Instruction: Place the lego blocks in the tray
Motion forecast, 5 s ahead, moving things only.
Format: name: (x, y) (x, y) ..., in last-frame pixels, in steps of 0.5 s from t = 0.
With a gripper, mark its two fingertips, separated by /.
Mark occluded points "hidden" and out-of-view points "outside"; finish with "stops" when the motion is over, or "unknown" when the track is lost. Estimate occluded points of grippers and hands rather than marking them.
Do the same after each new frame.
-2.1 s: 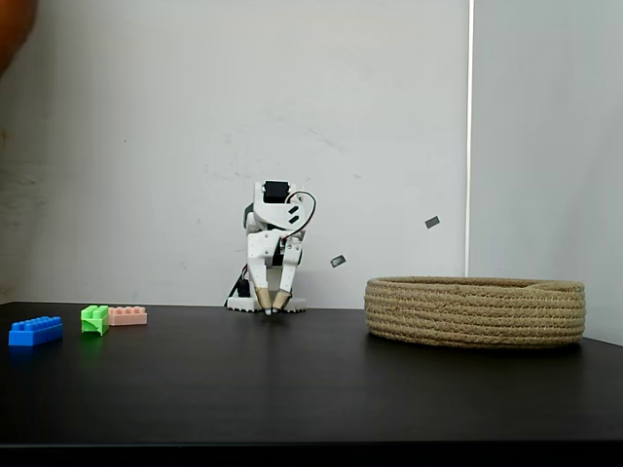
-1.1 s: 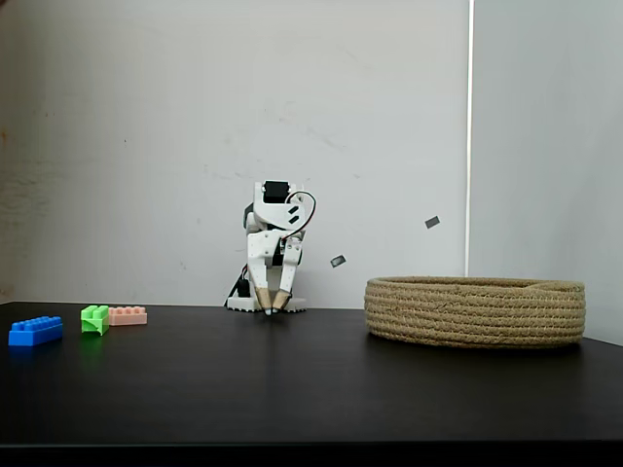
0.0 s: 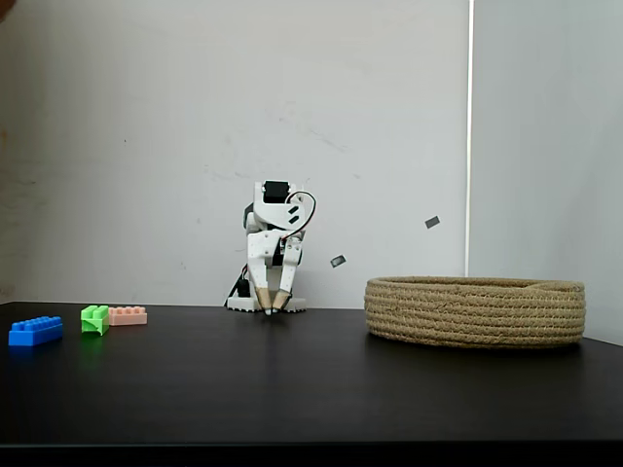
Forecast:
pink lego block: (128, 316) (128, 316) (128, 316) (128, 316) (128, 316) (128, 316) (128, 316) (128, 316) (128, 316) (128, 316) (141, 300)
gripper: (269, 318)/(269, 318) (269, 318)/(269, 318) (269, 318)/(269, 318) (271, 318)/(271, 318) (263, 307)/(266, 307) (198, 286)/(241, 284) (136, 309)/(174, 310) (131, 325)/(169, 327) (116, 333)/(149, 336) (114, 339)/(143, 342) (126, 346)/(139, 347)

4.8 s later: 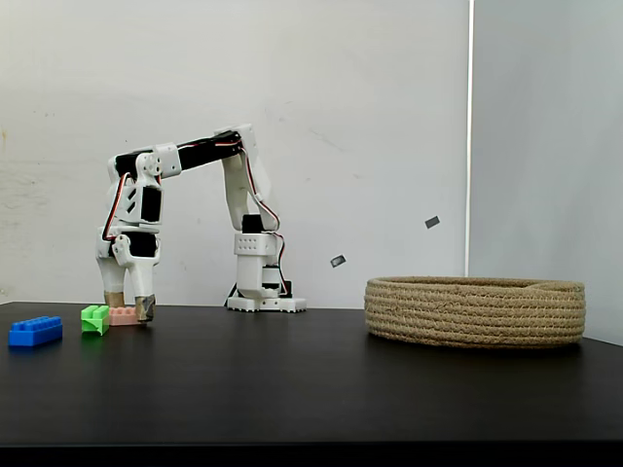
pink lego block: (128, 316) (162, 277) (261, 221) hidden hidden hidden hidden hidden hidden hidden hidden
green lego block: (94, 319) (94, 319) (94, 319) (94, 319) (94, 319) (94, 319) (94, 319) (94, 319) (96, 319) (99, 317) (232, 250)
gripper: (121, 342)/(148, 345) (136, 339)/(145, 339) (249, 224)/(264, 222) (416, 211)/(434, 207) (343, 216)/(407, 206) (142, 255)/(209, 263) (81, 290)/(149, 307) (83, 309)/(146, 322) (94, 332)/(153, 343) (90, 343)/(107, 346) (215, 253)/(232, 253)

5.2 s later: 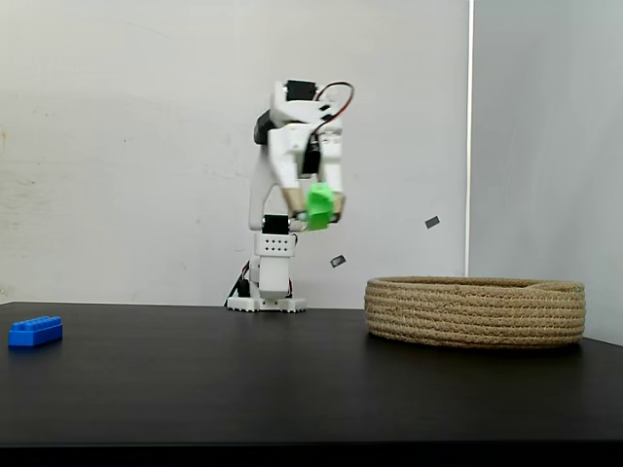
green lego block: (319, 206) (435, 280) hidden hidden hidden hidden hidden hidden hidden hidden hidden
blue lego block: (35, 331) (35, 331) (35, 331) (35, 331) (35, 331) (35, 331) (35, 331) (23, 330) (120, 303) (293, 257) (432, 221)
gripper: (317, 220)/(334, 218) (407, 249)/(450, 242) (225, 205)/(300, 211) (63, 284)/(146, 302) (35, 310)/(119, 332) (16, 328)/(93, 346) (9, 334)/(70, 347) (12, 346)/(46, 351) (51, 313)/(67, 314) (318, 174)/(335, 175) (419, 207)/(455, 207)

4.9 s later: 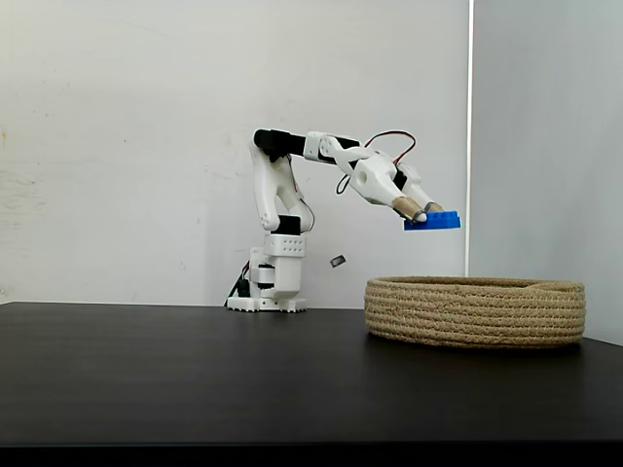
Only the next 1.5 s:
gripper: (420, 208)/(438, 208) (354, 198)/(365, 197) (257, 292)/(257, 292) (261, 316)/(261, 316)

